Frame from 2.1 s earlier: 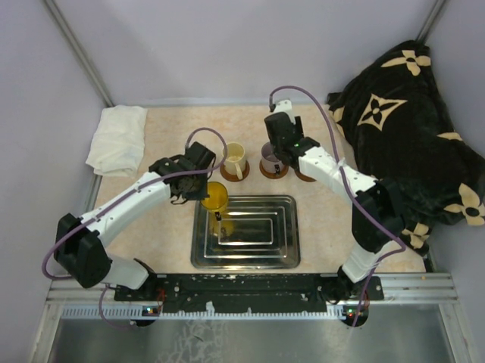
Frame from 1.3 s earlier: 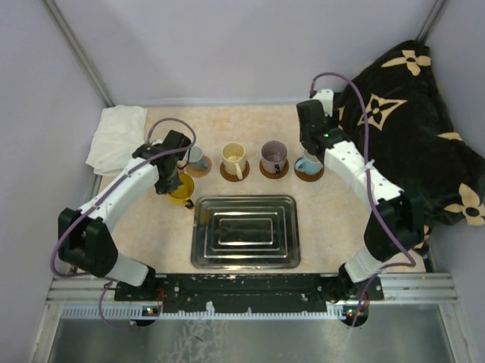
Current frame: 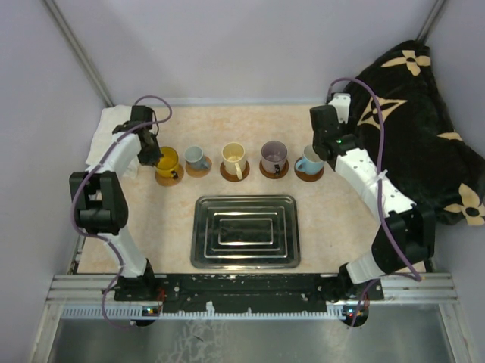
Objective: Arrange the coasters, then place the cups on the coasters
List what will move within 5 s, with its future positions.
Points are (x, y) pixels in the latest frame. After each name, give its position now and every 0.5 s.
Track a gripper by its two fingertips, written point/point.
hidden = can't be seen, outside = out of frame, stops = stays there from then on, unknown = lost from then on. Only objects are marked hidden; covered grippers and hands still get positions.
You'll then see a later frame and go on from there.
robot's left gripper: (155, 164)/(155, 164) (156, 168)/(156, 168) (146, 172)/(159, 168) (150, 169)/(161, 165) (156, 166)/(161, 164) (154, 165)/(155, 165) (151, 167)/(151, 167) (143, 170)/(161, 164) (135, 159)/(158, 149) (138, 169)/(156, 159) (144, 164)/(163, 154)
robot's right gripper: (328, 137)/(347, 140) (327, 139)/(345, 141) (327, 140)/(345, 142) (326, 141)/(345, 143) (327, 141)/(345, 143) (326, 141)/(345, 144) (326, 143)/(344, 145) (325, 145)/(343, 147) (325, 145)/(344, 147) (321, 158)/(340, 161) (300, 157)/(326, 161)

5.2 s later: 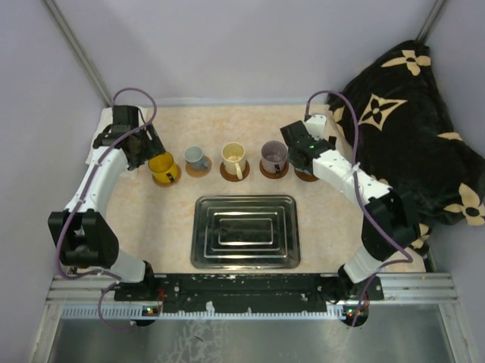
robot's left gripper: (145, 162)/(163, 152) (146, 159)/(165, 150) (147, 155)/(166, 146) (149, 154)/(167, 145) (150, 154)/(168, 145) (150, 153)/(168, 145) (150, 153)/(168, 145) (145, 161)/(157, 155) (164, 203)/(168, 201) (165, 206)/(169, 204) (162, 198)/(165, 195)
robot's right gripper: (301, 156)/(327, 160) (301, 159)/(326, 162) (306, 167)/(331, 169) (312, 173)/(337, 175) (316, 178)/(340, 179) (321, 178)/(346, 180) (326, 178)/(351, 181) (328, 174)/(349, 178) (328, 201)/(328, 201) (324, 195)/(325, 195) (326, 187)/(326, 187)

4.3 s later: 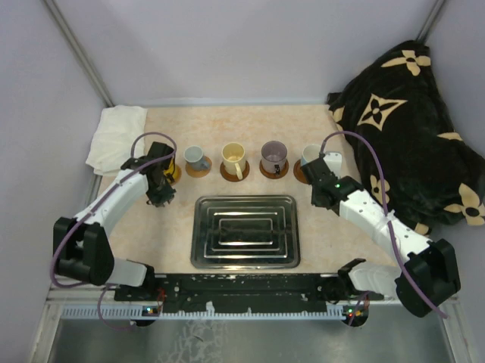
robot's left gripper: (164, 204)/(167, 202) (164, 201)/(167, 199) (162, 195)/(164, 192) (159, 193)/(161, 191) (159, 194)/(161, 191) (159, 187)/(161, 184) (159, 187)/(161, 184) (147, 179)/(150, 175) (134, 168)/(142, 156) (110, 170)/(122, 148) (94, 177)/(105, 153)
robot's right gripper: (324, 199)/(325, 199) (325, 187)/(325, 187) (326, 184)/(327, 184) (327, 182)/(327, 182) (326, 178)/(327, 178) (326, 176)/(328, 176) (327, 178)/(328, 178) (327, 192)/(328, 192) (337, 158)/(350, 162) (360, 138)/(385, 151) (366, 132)/(391, 145)

